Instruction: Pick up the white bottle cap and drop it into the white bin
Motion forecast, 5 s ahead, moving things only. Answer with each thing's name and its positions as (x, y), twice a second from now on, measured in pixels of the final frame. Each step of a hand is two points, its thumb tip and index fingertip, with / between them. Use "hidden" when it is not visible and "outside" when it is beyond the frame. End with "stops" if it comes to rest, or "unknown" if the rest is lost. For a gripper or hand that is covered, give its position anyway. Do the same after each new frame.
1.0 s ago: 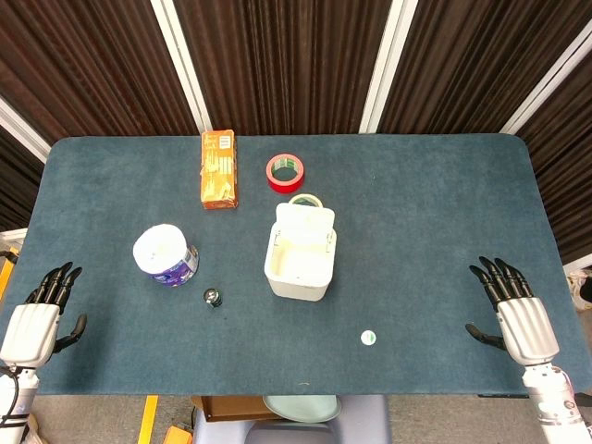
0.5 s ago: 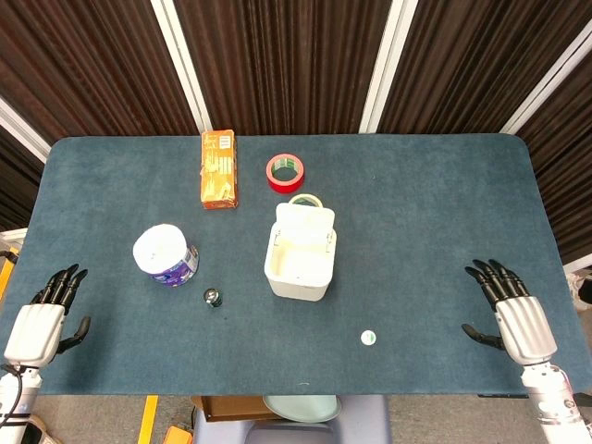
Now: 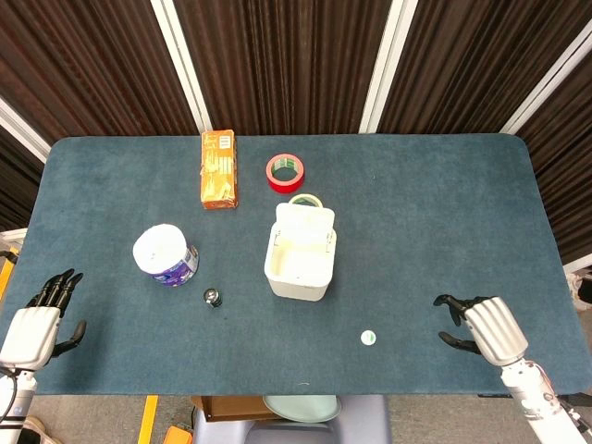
white bottle cap: (368, 338) (368, 338) (368, 338) (368, 338) (368, 338) (371, 338) (375, 314) (344, 263) (314, 254) hidden hidden
left robot hand: (83, 322)/(81, 274) (78, 324)/(76, 275) (74, 322)/(71, 275) (71, 322)/(68, 274) (70, 323)/(66, 275) (70, 323)/(66, 275) (73, 325)/(70, 277) (77, 325)/(75, 277) stops
right robot hand: (440, 334)/(436, 303) (406, 341)/(395, 315) (388, 347)/(372, 321) (376, 348)/(364, 328) (372, 347)/(362, 329) (374, 346)/(365, 330) (376, 324)/(371, 304) (345, 273)/(339, 253) (315, 264)/(307, 242) (346, 274)/(328, 233) (426, 295)/(425, 253)

